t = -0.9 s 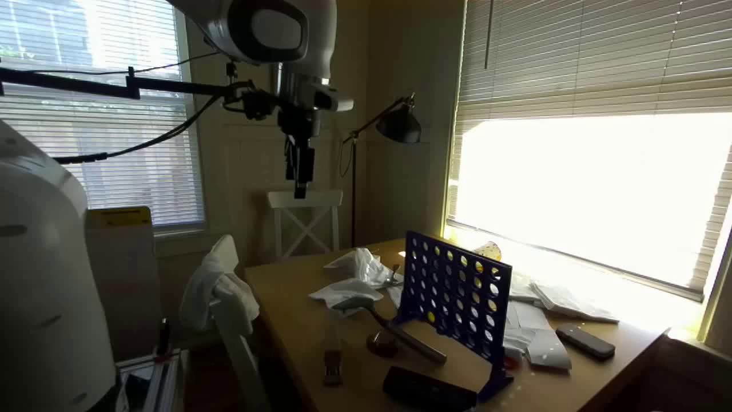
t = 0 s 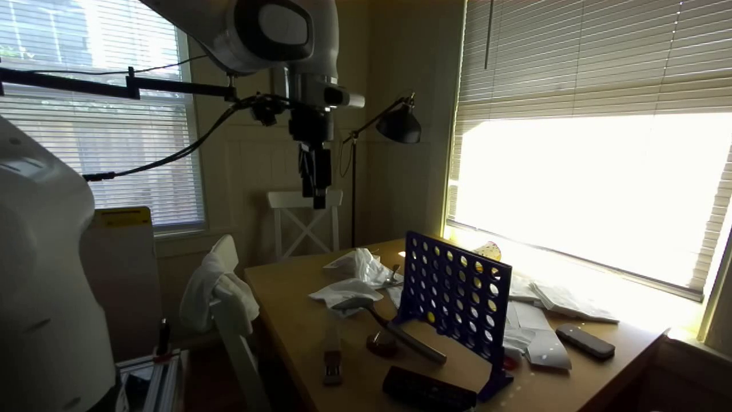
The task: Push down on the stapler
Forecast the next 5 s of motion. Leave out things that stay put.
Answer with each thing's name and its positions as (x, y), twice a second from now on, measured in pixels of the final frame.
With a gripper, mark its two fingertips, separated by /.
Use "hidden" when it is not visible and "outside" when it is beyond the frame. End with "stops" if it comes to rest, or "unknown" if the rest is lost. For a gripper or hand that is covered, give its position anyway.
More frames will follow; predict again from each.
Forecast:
gripper: (318, 209)/(308, 199) (338, 239)/(327, 230) (342, 267)/(330, 250) (342, 267)/(324, 251) (349, 262)/(321, 250) (347, 291)/(320, 273) (351, 286)/(330, 266) (359, 293)/(346, 270) (341, 324)/(332, 298) (323, 346)/(304, 319) (327, 349)/(311, 335)

